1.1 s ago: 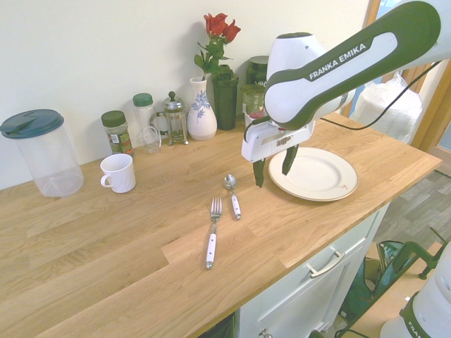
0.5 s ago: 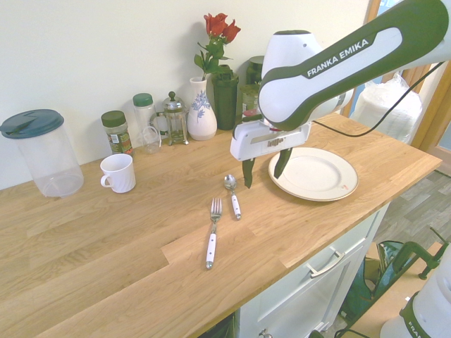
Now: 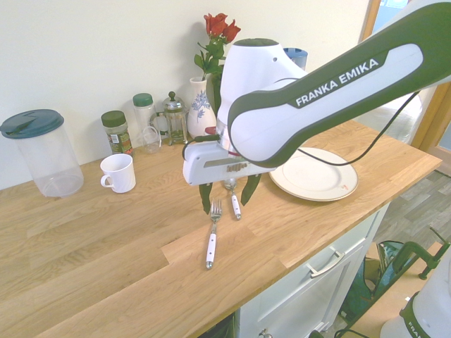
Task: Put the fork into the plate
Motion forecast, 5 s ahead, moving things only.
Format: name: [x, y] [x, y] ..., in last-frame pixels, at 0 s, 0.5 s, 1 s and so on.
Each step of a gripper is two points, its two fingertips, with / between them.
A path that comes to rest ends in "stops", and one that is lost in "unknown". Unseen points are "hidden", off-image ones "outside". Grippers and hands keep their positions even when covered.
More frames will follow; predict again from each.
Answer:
white-handled fork: [213, 233] [213, 233] [213, 233] [213, 233] [213, 233] [213, 232] [216, 224] [248, 189] [275, 164] [290, 165] [303, 166]
robot gripper: [207, 214]/[243, 206] [194, 235]/[232, 228] [192, 249]/[231, 244] [193, 252]/[230, 248] [199, 250]/[224, 248] [206, 248]/[217, 247] [213, 239]/[221, 238] [246, 202]/[254, 201] [274, 175]/[282, 174] [289, 175]/[296, 175] [302, 176]/[310, 176]

